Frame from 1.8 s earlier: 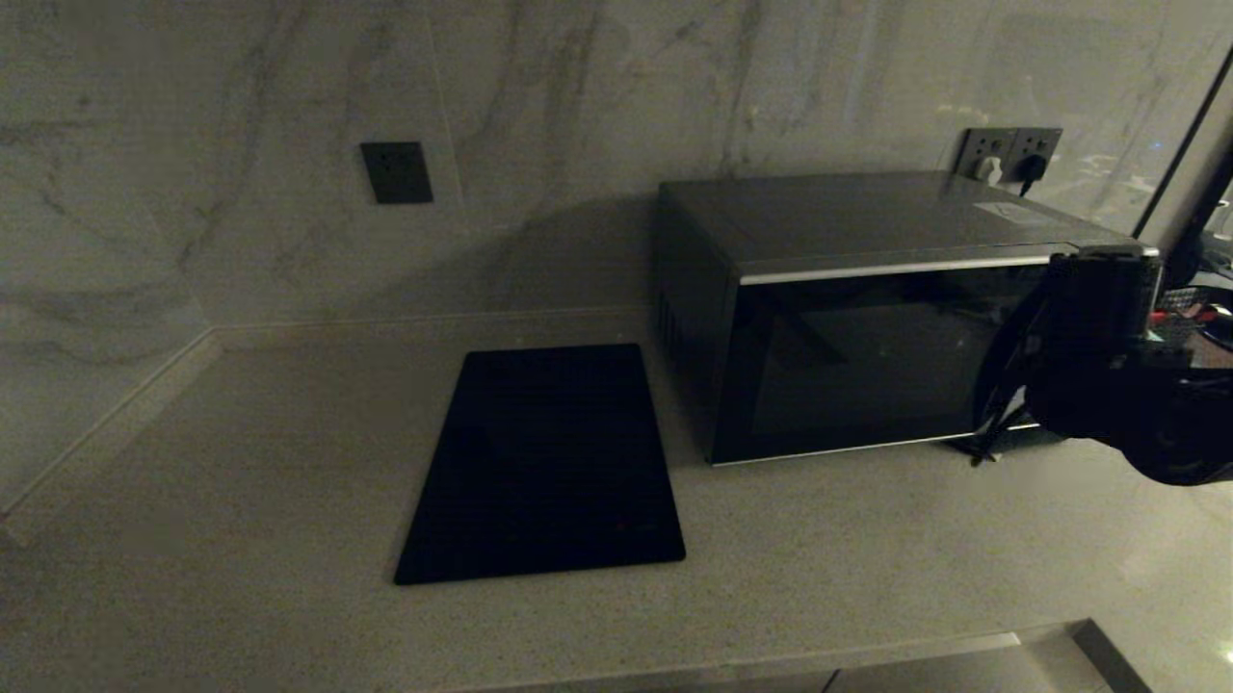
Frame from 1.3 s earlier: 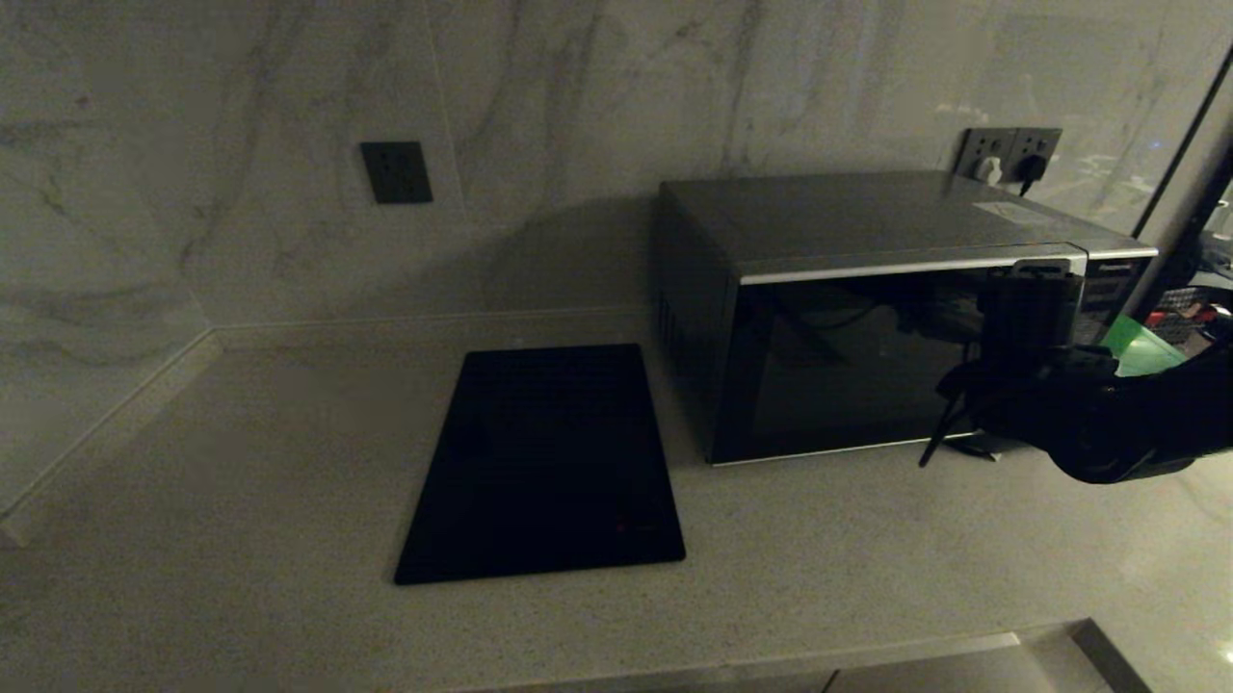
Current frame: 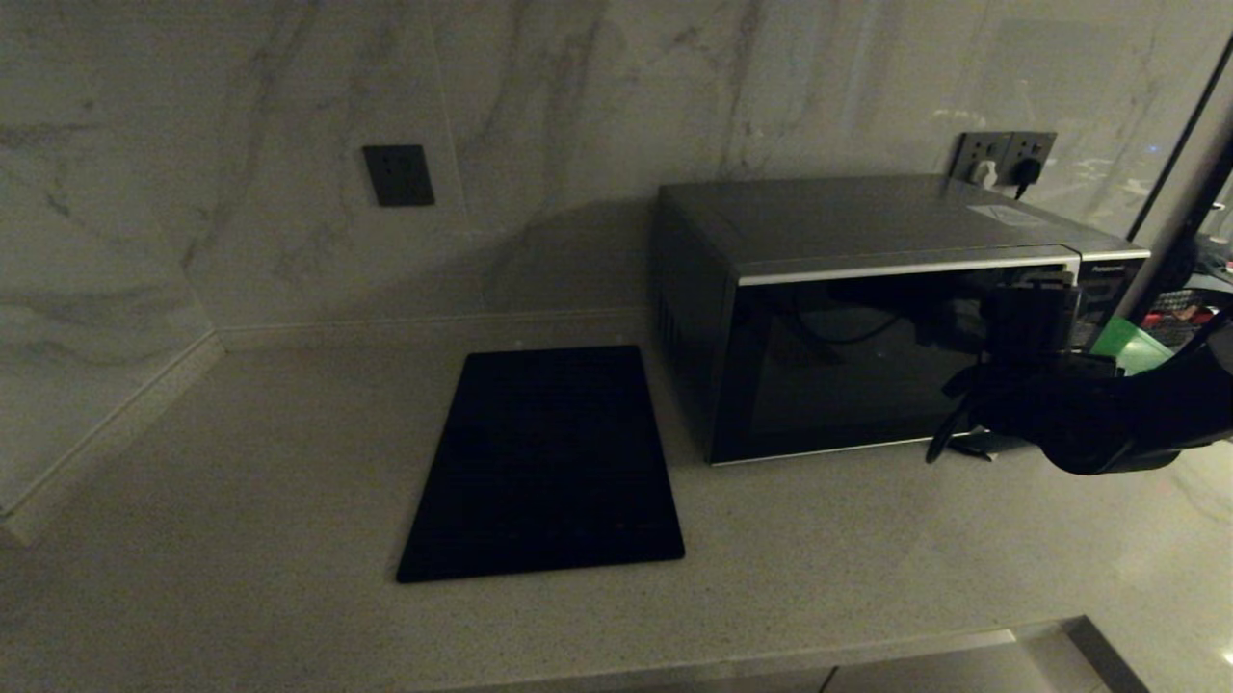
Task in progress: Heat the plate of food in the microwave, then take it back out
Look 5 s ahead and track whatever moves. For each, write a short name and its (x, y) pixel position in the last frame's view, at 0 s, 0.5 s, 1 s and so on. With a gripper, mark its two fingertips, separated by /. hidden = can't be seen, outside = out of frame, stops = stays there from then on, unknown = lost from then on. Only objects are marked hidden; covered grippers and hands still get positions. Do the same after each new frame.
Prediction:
dark glass microwave door: (892, 358) (892, 358) (892, 358) (903, 361) (913, 364) (914, 365) (917, 366) (925, 367) stops
black robot gripper: (1027, 356)/(1048, 354) (1035, 356)/(1056, 354) (1040, 352)/(1061, 350) (1047, 354)/(1068, 352) (1054, 356)/(1075, 354) (1050, 363)/(1071, 361) (1050, 368)/(1072, 366) (1061, 368)/(1082, 366) (1078, 376)/(1099, 374) (1081, 362)/(1112, 359) (1078, 338)/(1124, 335)

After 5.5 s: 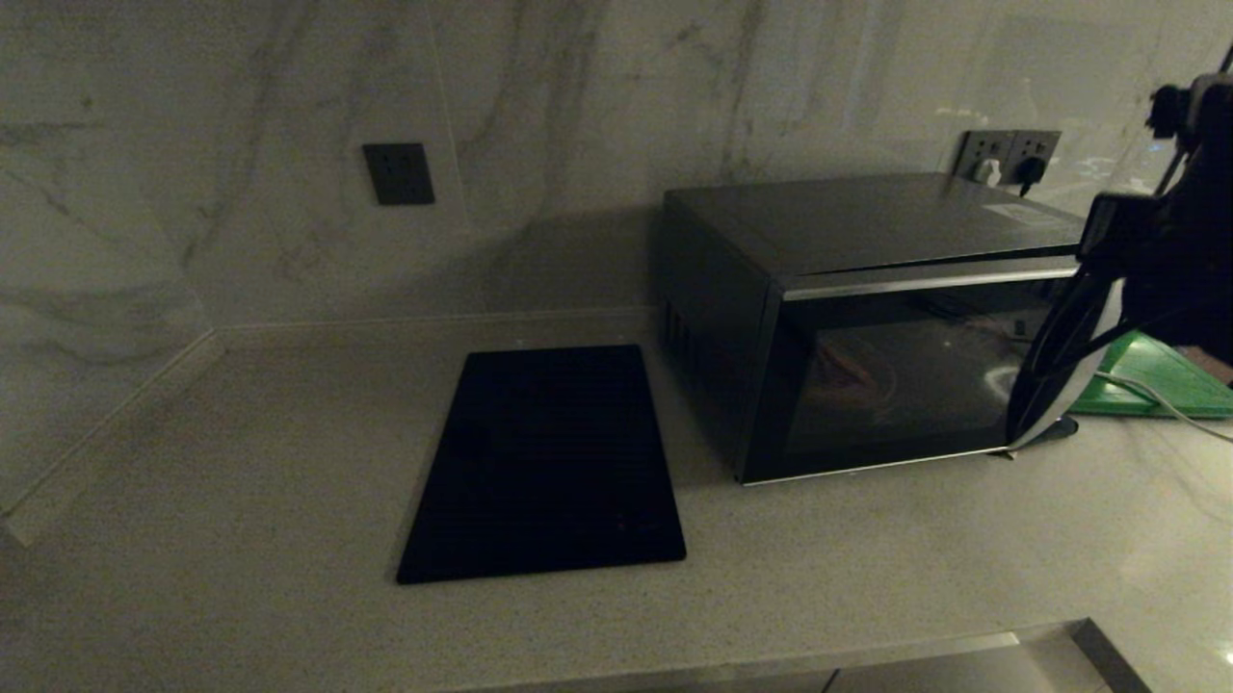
dark glass microwave door: (929, 373) (929, 373) (929, 373) (929, 373) (933, 377) (943, 384) (954, 392) (974, 409) (994, 429) stops
black robot gripper: (1075, 316)/(1135, 312) outside (1114, 250)/(1162, 291) (1098, 250)/(1139, 286) (1094, 256)/(1130, 289) (1109, 270)/(1143, 304) (1123, 285)/(1155, 319) (1140, 311)/(1176, 346) (1162, 331)/(1195, 366) (1150, 333)/(1189, 370) (1150, 335)/(1189, 372)

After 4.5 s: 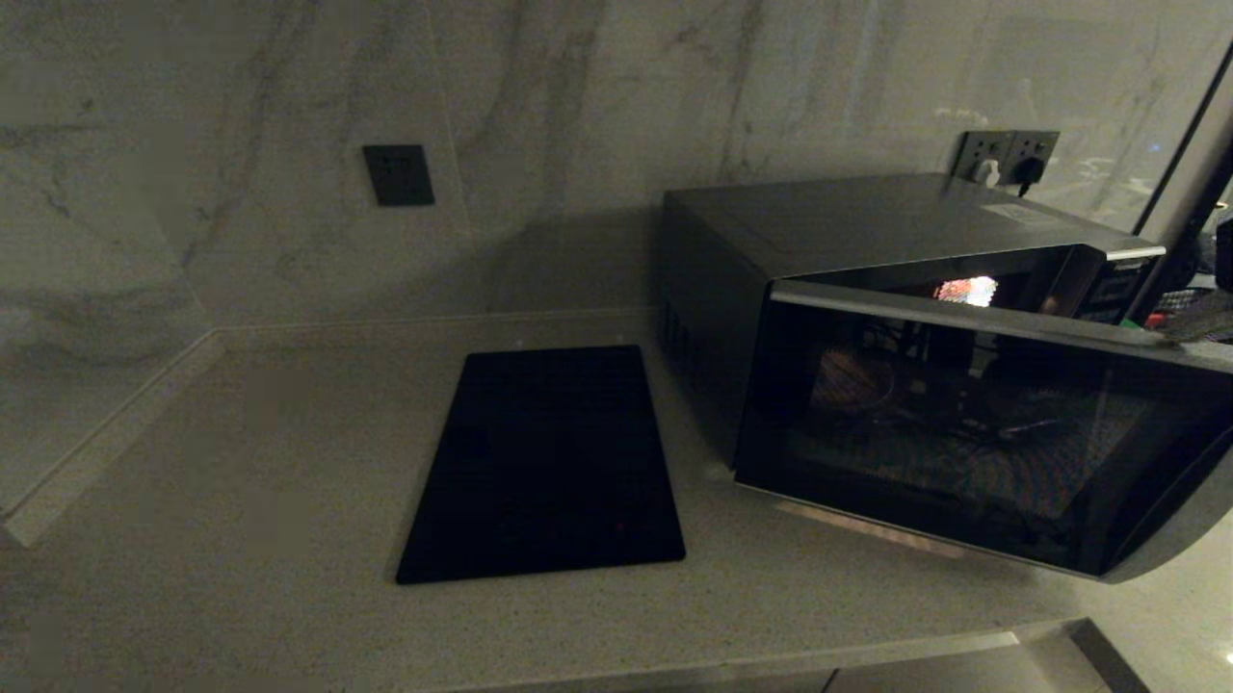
dark glass microwave door: (998, 435) (998, 435) (1002, 444) (1004, 447) (1004, 447) (1004, 447) (1005, 451) (1012, 487) (1006, 518) (992, 541) (971, 558)
black robot gripper: (1150, 333)/(1189, 370) (1150, 335)/(1189, 371) (1198, 389)/(1223, 421) outside outside outside (1172, 361)/(1211, 395) (1163, 386)/(1192, 412) (1151, 428)/(1172, 447) (1132, 454)/(1149, 471) (1107, 474)/(1125, 492)

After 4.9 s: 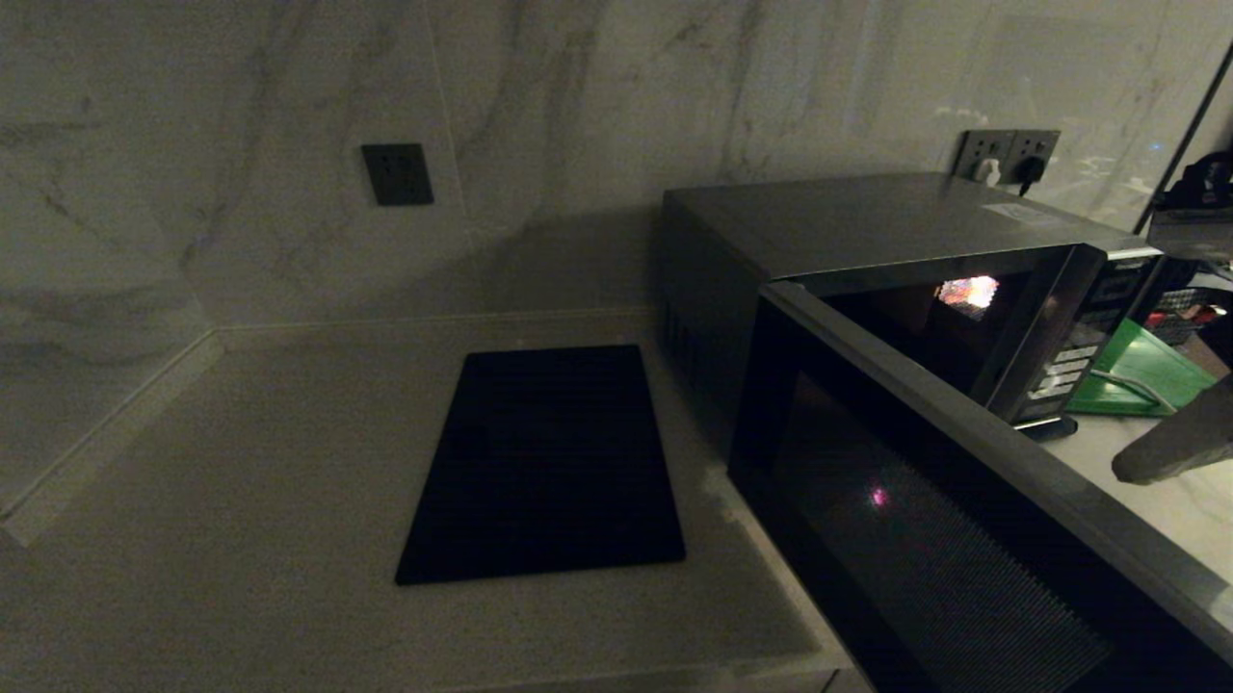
dark glass microwave door: (979, 554) (949, 569) (936, 576) (957, 566) (946, 571) stops
black robot gripper: (1114, 464)/(1131, 481) (1089, 501)/(1108, 521) (1078, 520)/(1097, 542) (1122, 461)/(1141, 478) (1069, 384)/(1092, 406) (1004, 317)/(1050, 357) (963, 315)/(1039, 378) (958, 358)/(1027, 426) (905, 364)/(949, 421) (885, 368)/(922, 422) (881, 360)/(914, 417)

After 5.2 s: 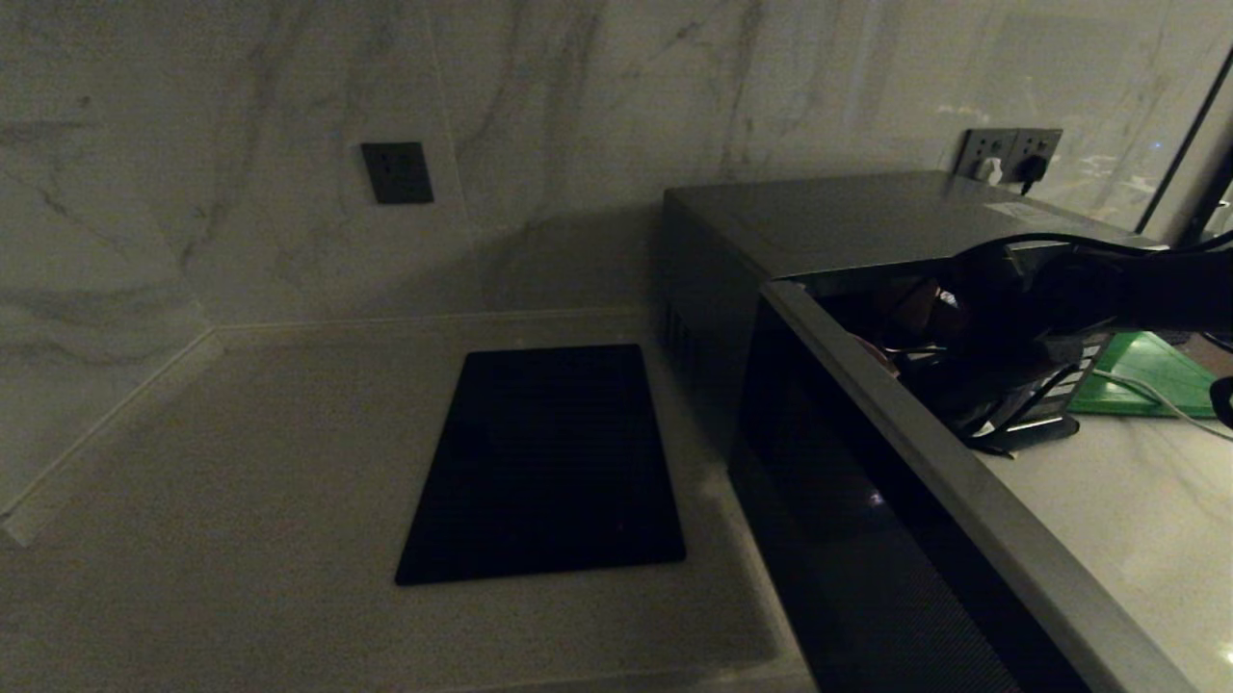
purple plate of food: (840, 372) (840, 372) (840, 372) (840, 372) (845, 372) (842, 371) (847, 367) (853, 362) (858, 359) (865, 364) (882, 363)
black robot gripper: (880, 356)/(911, 414) (871, 351)/(906, 412) (871, 359)/(902, 415) (879, 368)/(906, 418) (886, 372)/(909, 413) (882, 366)/(903, 396) (884, 364)/(903, 391) (886, 363)/(902, 386) (889, 360)/(903, 382) (896, 349)/(914, 392) (921, 340)/(931, 403)

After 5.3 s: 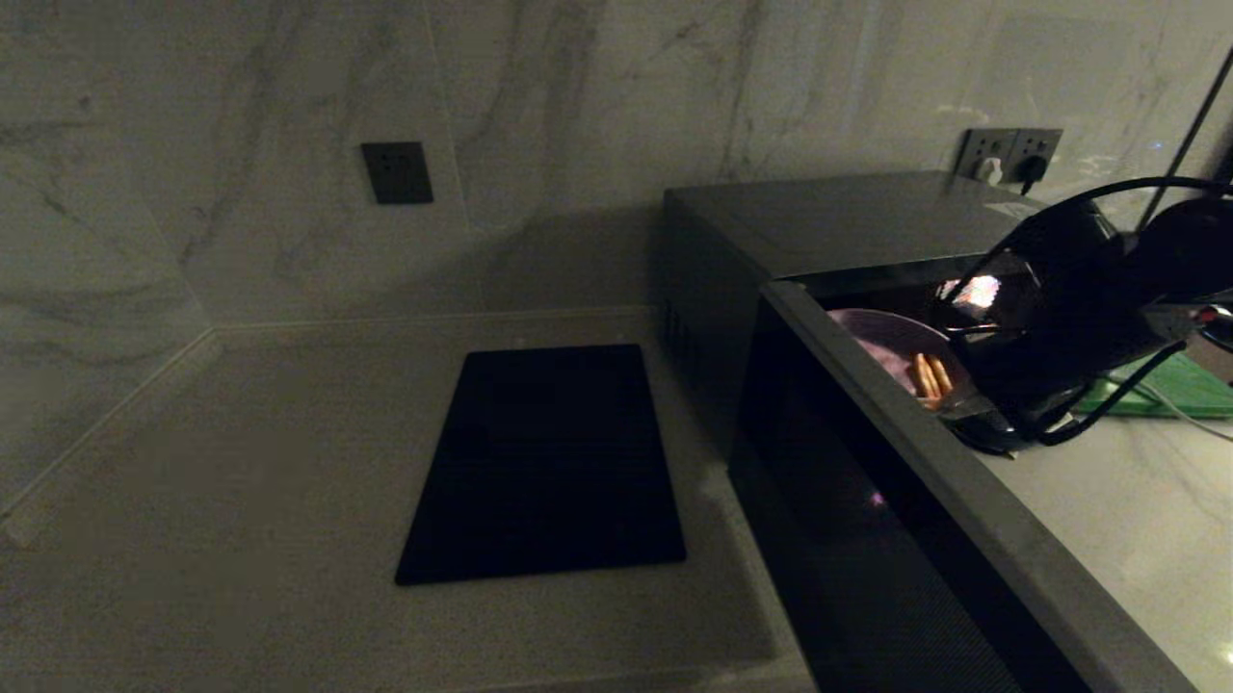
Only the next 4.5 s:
purple plate of food: (896, 362) (1008, 423) (1121, 484) (1226, 542) (1231, 564) (1231, 577) stops
black robot gripper: (942, 337)/(942, 414) outside outside outside outside outside outside outside outside (1146, 233)/(1185, 246)

